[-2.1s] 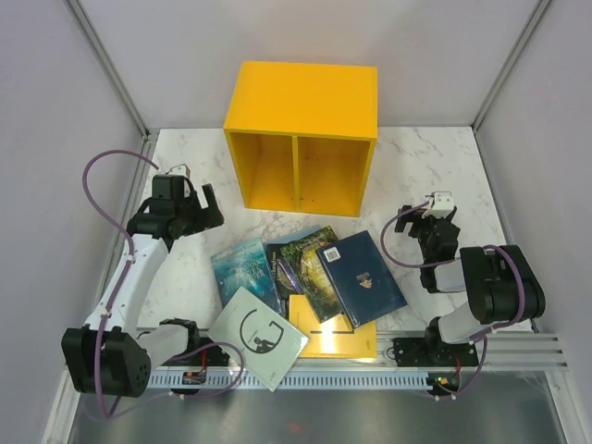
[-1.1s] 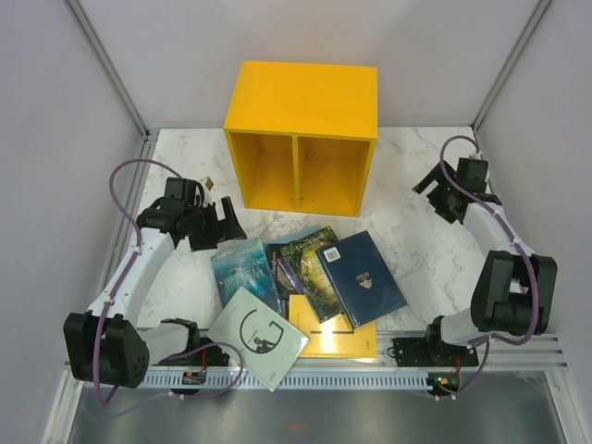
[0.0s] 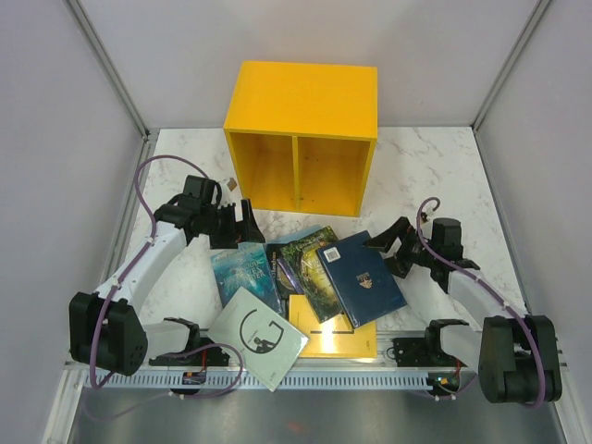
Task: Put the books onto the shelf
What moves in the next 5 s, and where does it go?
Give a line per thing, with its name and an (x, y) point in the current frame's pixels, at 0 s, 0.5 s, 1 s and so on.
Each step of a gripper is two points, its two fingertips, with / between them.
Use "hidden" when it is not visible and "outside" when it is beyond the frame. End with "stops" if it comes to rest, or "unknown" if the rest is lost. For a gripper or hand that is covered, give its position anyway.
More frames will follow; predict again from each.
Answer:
purple Robinson Crusoe book: (313, 277) (313, 276) (314, 276) (315, 276) (316, 275) (325, 275) (329, 275) (328, 275) (328, 273) (325, 270) (326, 268)
navy book with crest: (362, 278) (346, 299) (338, 316) (339, 323) (340, 326) (341, 332) (342, 336) (341, 336) (341, 338) (342, 341) (347, 353)
green and gold book: (322, 275) (322, 277) (323, 279) (324, 280) (326, 281) (334, 291) (338, 297) stops
yellow book: (333, 327) (335, 333) (337, 337) (338, 338) (339, 341) (339, 344) (339, 347) stops
teal ocean book: (246, 279) (246, 279) (246, 279) (246, 279) (242, 280) (239, 280) (238, 278) (238, 279) (237, 281) (235, 281) (232, 281)
robot's left gripper: (239, 245)/(264, 240) (240, 244)/(264, 239) (248, 246)/(272, 242) (275, 266)/(297, 267) (276, 273)/(298, 274) (302, 264)/(324, 262) (306, 262)/(327, 258) (302, 262)/(324, 258) (313, 254)/(324, 250) (322, 247)/(329, 243) (326, 242)/(331, 238)
robot's right gripper: (364, 244)/(375, 262) (363, 258)/(363, 258) (354, 252)/(365, 266) (329, 257)/(347, 267) (327, 254)/(346, 262) (331, 261)/(350, 269) (333, 262)/(349, 271) (329, 257)/(341, 267) (327, 251)/(336, 263) (326, 247)/(334, 259) (327, 241)/(335, 252)

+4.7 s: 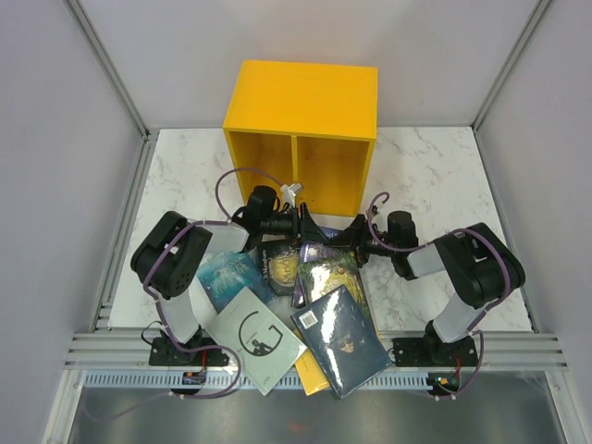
purple Robinson Crusoe book: (324, 269) (328, 267) (328, 264) (322, 251) (315, 237) (307, 223) (326, 206) (332, 176) (341, 133) (346, 97) (347, 84)
navy book with crest: (342, 342) (351, 363) (359, 382) (364, 390) (367, 396) (371, 402) stops
green and gold book: (336, 297) (340, 299) (343, 308) (341, 316) (339, 322) (336, 329) stops
robot's left gripper: (324, 245)/(330, 241) (330, 233)/(334, 231) (325, 242)/(330, 241) (316, 245)/(319, 244) (296, 217)/(300, 218) (300, 196)/(304, 197) (317, 178)/(319, 177) (319, 148)/(321, 147) (285, 119)/(292, 110) (265, 142)/(274, 133) (259, 147)/(270, 139)
robot's right gripper: (325, 244)/(331, 256) (332, 233)/(343, 244) (346, 232)/(359, 246) (351, 234)/(364, 248) (351, 233)/(364, 248) (357, 192)/(360, 203) (348, 194)/(346, 203) (348, 177)/(348, 178) (359, 134)/(358, 136) (365, 70)/(366, 72) (364, 81)/(365, 84)

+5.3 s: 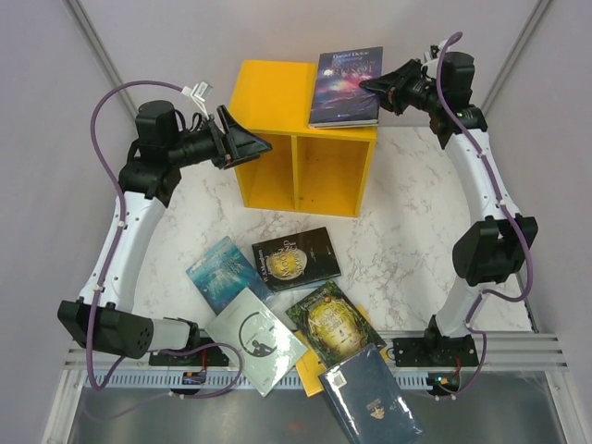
purple Robinson Crusoe book: (346, 88) (336, 103) (339, 99) stops
black Moon and Sixpence book: (296, 260) (296, 260) (296, 260) (296, 260) (296, 260) (296, 260) (297, 260) (302, 258) (308, 253) (307, 249) (303, 246)
robot's left gripper: (259, 153)/(270, 146) (258, 161)/(269, 153) (256, 167)/(267, 161) (256, 171)/(268, 164) (254, 180)/(268, 173) (239, 231)/(260, 221) (253, 255)/(272, 247) (266, 268)/(277, 263) (279, 277)/(286, 274) (272, 268)/(289, 262) (263, 218)/(280, 220)
robot's right gripper: (362, 87)/(363, 91) (354, 102)/(355, 105) (357, 96)/(359, 100) (363, 80)/(379, 103) (393, 144)/(419, 163) (360, 235)/(382, 252) (336, 250)/(353, 267) (326, 252)/(340, 270) (326, 230)/(332, 240) (328, 229)/(331, 232) (326, 230)/(329, 232)

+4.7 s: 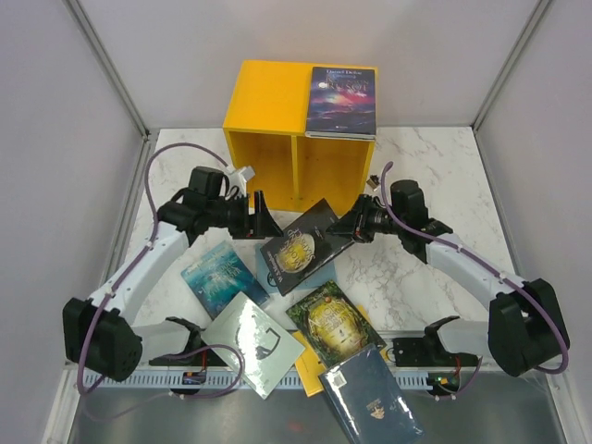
black Moon and Sixpence book: (306, 247) (301, 245) (297, 237) (298, 233) (298, 199) (289, 161) (294, 132) (329, 95) (358, 73) (352, 78) (343, 88)
robot's left gripper: (266, 236)/(283, 234) (264, 217)/(280, 221) (287, 227)/(289, 229) (287, 227)/(288, 227) (287, 183)/(287, 182) (274, 150)/(274, 149) (279, 123)/(279, 120) (315, 88)/(315, 85) (311, 122)/(324, 102) (270, 134)/(283, 116) (271, 136)/(284, 119)
robot's right gripper: (328, 230)/(330, 233) (325, 224)/(326, 225) (322, 211)/(323, 213) (321, 198)/(322, 208) (329, 158)/(327, 168) (346, 149)/(342, 162) (323, 121)/(317, 135) (326, 101)/(326, 105) (358, 70)/(358, 75) (351, 82)/(351, 87) (339, 93)/(339, 100)

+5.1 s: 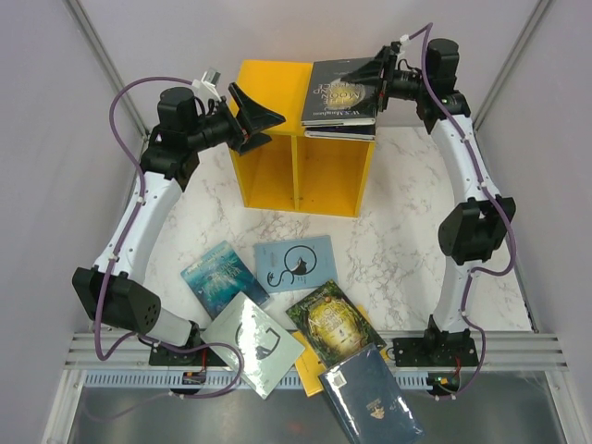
black Moon and Sixpence book: (340, 92) (354, 94) (352, 95) (351, 98) (352, 101) (352, 101) (352, 101) (350, 101) (342, 100) stops
robot's left gripper: (271, 137)/(284, 119) (271, 137)/(284, 119) (272, 140)/(284, 122) (272, 143)/(285, 125) (271, 146)/(285, 128) (271, 148)/(285, 131) (270, 150)/(284, 133) (266, 152)/(280, 135) (263, 158)/(277, 142) (248, 191)/(268, 177) (198, 240)/(221, 219)
robot's right gripper: (341, 81)/(341, 102) (353, 77)/(356, 105) (349, 89)/(364, 108) (363, 108)/(387, 123) (365, 102)/(389, 119) (404, 70)/(422, 85) (416, 95)/(416, 95) (386, 102)/(386, 102) (377, 102)/(377, 102) (419, 125)/(453, 142) (374, 216)/(404, 226)

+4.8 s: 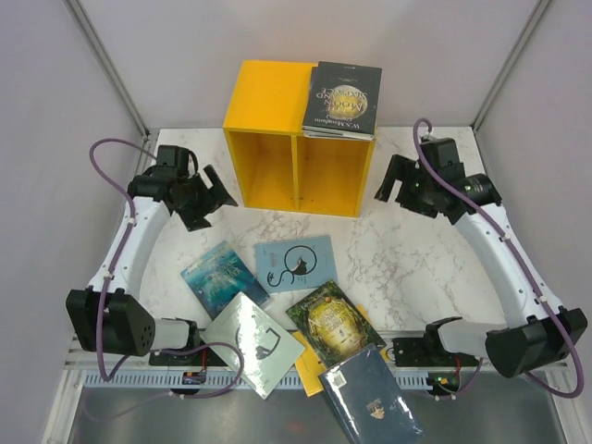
navy book with crest: (371, 402) (371, 402) (371, 402) (371, 402) (371, 402) (371, 402) (380, 405) (357, 345) (323, 265) (319, 224) (323, 224)
robot's left gripper: (211, 223)/(235, 205) (198, 251)/(221, 229) (245, 248)/(272, 238) (282, 337)/(302, 344) (301, 385)/(323, 395) (321, 382)/(340, 389) (339, 393)/(343, 394) (327, 366)/(330, 366) (284, 258)/(288, 258) (275, 217)/(278, 217) (279, 225)/(280, 225)
robot's right gripper: (379, 195)/(411, 206) (342, 247)/(369, 250) (314, 315)/(342, 301) (366, 253)/(397, 264) (371, 271)/(400, 284) (376, 278)/(404, 292) (381, 280)/(409, 295) (378, 258)/(406, 271) (354, 192)/(380, 204) (335, 166)/(356, 174) (348, 158)/(363, 163)

